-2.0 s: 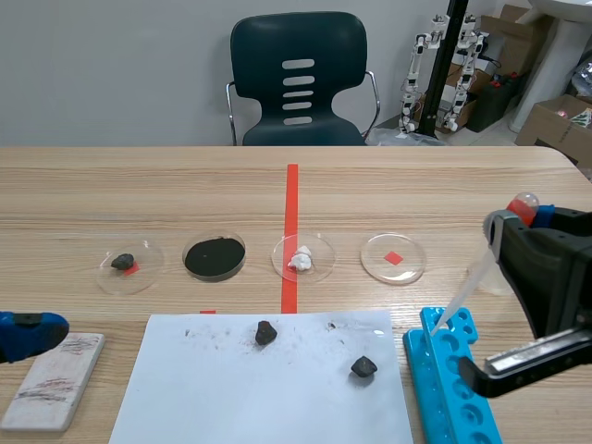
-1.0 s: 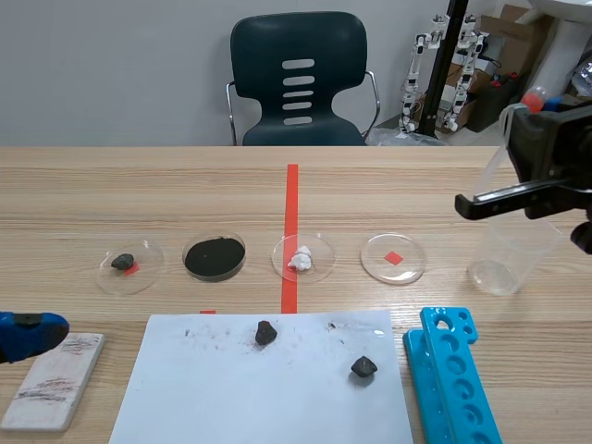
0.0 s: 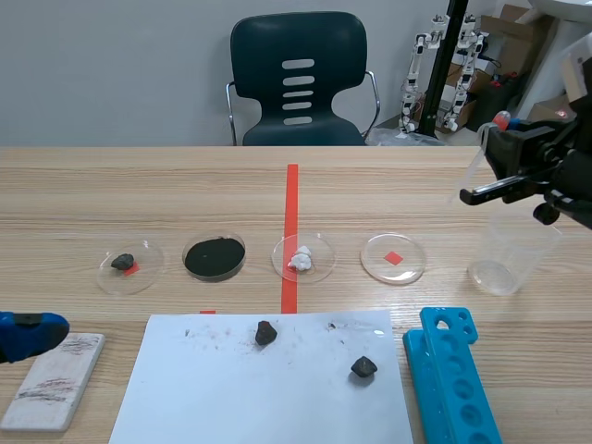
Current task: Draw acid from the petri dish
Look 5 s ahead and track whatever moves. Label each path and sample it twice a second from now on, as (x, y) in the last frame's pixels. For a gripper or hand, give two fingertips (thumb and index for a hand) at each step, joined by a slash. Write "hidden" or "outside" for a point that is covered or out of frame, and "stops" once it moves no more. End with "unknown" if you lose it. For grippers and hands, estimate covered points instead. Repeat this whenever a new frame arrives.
clear plastic dropper with red band: (479, 155) (444, 200) (431, 225) stops
right robot hand: (511, 125)/(486, 132) (470, 172)/(450, 178) (455, 198)/(436, 203) stops
robot's right gripper: (489, 133)/(491, 132) (453, 177)/(455, 176) (440, 200)/(442, 199) (441, 200)/(442, 199) (442, 199)/(444, 199) (442, 198)/(444, 197) stops

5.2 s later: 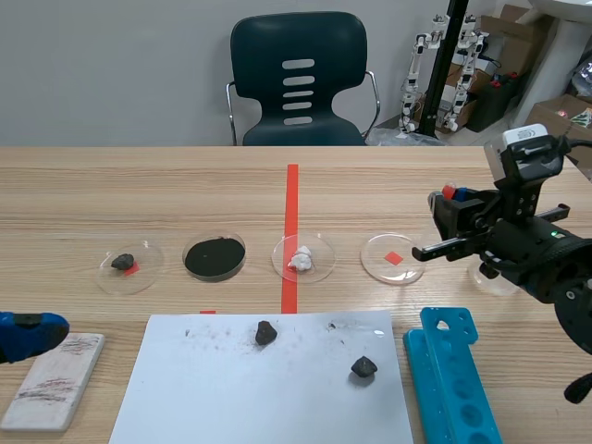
clear plastic dropper with red band: (431, 222) (431, 222) (431, 222) (431, 215) (435, 190) (456, 159) (461, 144) (467, 129) (471, 117) stops
right robot hand: (458, 194)/(434, 199) (458, 194)/(434, 199) (458, 194)/(434, 199) (457, 187)/(433, 192) (463, 161)/(437, 167) (491, 123)/(460, 131) (502, 103)/(468, 111) (512, 83)/(476, 90) (521, 68)/(483, 74) stops
robot's right gripper: (438, 197)/(448, 194) (438, 197)/(448, 194) (438, 197)/(448, 194) (438, 194)/(449, 191) (439, 158)/(450, 156) (468, 121)/(480, 119) (482, 90)/(495, 89) (483, 71)/(497, 70) stops

